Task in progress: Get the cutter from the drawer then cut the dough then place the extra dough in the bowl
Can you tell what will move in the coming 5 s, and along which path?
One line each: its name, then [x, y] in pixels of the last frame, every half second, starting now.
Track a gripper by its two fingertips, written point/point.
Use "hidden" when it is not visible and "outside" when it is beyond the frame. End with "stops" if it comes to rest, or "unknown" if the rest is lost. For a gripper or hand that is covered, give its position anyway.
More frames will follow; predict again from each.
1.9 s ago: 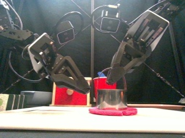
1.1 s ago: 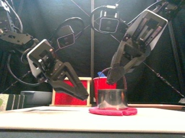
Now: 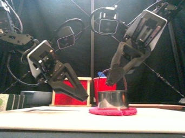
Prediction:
robot's left gripper: [76, 92]/[75, 88] [75, 93]/[75, 89] [78, 86]/[78, 81] [81, 78]/[80, 72] [80, 67]/[77, 58] [86, 72]/[83, 63] [89, 77]/[86, 71] [90, 81]/[89, 76] [88, 84]/[87, 80] [88, 85]/[86, 83] [87, 89]/[85, 87]
robot's right gripper: [117, 74]/[115, 77] [118, 78]/[116, 80] [125, 80]/[120, 86] [118, 66]/[110, 77] [120, 59]/[112, 71] [129, 59]/[120, 70] [136, 66]/[126, 76] [130, 67]/[124, 74] [130, 75]/[125, 80] [133, 83]/[128, 88] [137, 92]/[132, 96]

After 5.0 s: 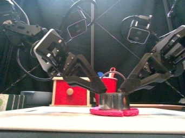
metal round cutter with handle: [114, 96] [114, 97] [114, 97] [115, 96] [116, 95] [116, 93] [118, 95] [119, 96] [118, 93] [117, 87] [116, 81]
pink dough: [114, 111] [114, 112] [114, 112] [116, 111] [117, 110] [119, 108] [119, 110] stops
robot's left gripper: [87, 89]/[85, 87] [84, 99]/[82, 98] [83, 103]/[81, 101] [82, 105]/[80, 103] [89, 94]/[87, 91] [93, 88]/[93, 84] [97, 83]/[99, 77] [85, 80]/[81, 74] [87, 93]/[86, 91] [85, 102]/[84, 102] [85, 103]/[84, 102]
robot's right gripper: [137, 92]/[132, 96] [139, 99]/[134, 102] [138, 100]/[133, 102] [136, 99]/[131, 102] [132, 88]/[127, 92] [129, 77]/[121, 85] [127, 72]/[117, 82] [120, 68]/[113, 78] [121, 69]/[113, 79] [121, 67]/[114, 77] [116, 70]/[114, 73]

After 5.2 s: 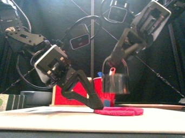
metal round cutter with handle: [116, 79] [132, 74] [148, 91] [148, 99] stops
pink dough: [119, 111] [112, 111] [102, 110] [102, 110] [102, 110] [102, 110] [101, 100] [94, 82] [66, 54] [48, 68] [40, 84]
robot's left gripper: [85, 103]/[84, 102] [83, 103]/[83, 102] [79, 92]/[78, 89] [79, 83]/[79, 79] [85, 95]/[85, 93] [84, 102]/[83, 100] [82, 106]/[82, 105] [87, 55]/[86, 52] [61, 42]/[62, 39] [44, 59]/[45, 56] [40, 75]/[42, 73]
robot's right gripper: [114, 56]/[112, 60] [131, 55]/[129, 59] [143, 72]/[141, 78] [140, 67]/[136, 79] [138, 65]/[134, 77] [139, 65]/[134, 77] [138, 65]/[134, 77] [137, 66]/[133, 77] [136, 66]/[132, 77] [135, 67]/[131, 77] [134, 68]/[131, 78]

